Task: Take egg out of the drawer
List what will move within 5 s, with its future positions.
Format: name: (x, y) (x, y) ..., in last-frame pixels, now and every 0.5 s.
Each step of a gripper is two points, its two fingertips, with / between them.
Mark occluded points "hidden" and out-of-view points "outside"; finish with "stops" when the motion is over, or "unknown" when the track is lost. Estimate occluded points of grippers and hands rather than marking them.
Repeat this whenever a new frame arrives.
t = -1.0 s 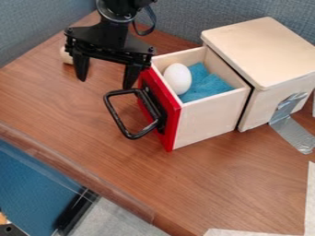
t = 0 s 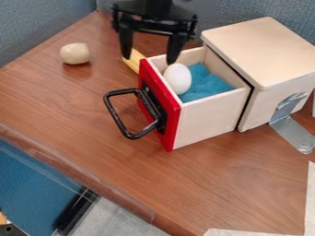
white egg: (177, 79) (178, 80) (183, 82) (183, 80) (183, 79) (181, 79) (180, 79) (178, 77) (177, 58) (154, 19) (115, 32)
black robot gripper: (126, 59)/(170, 65) (138, 71)/(176, 77) (141, 73)/(176, 79) (149, 73)/(186, 79) (157, 72)/(195, 79) (164, 65)/(202, 73) (162, 76)/(197, 83) (162, 78)/(194, 84) (160, 59)/(196, 63) (136, 20)/(172, 21) (99, 34)/(130, 37)

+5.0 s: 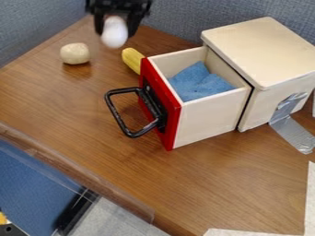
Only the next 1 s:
white egg: (115, 32) (90, 67) (91, 75)
black robot gripper: (99, 34)/(130, 37) (75, 69)/(106, 73) (72, 76)/(107, 81)

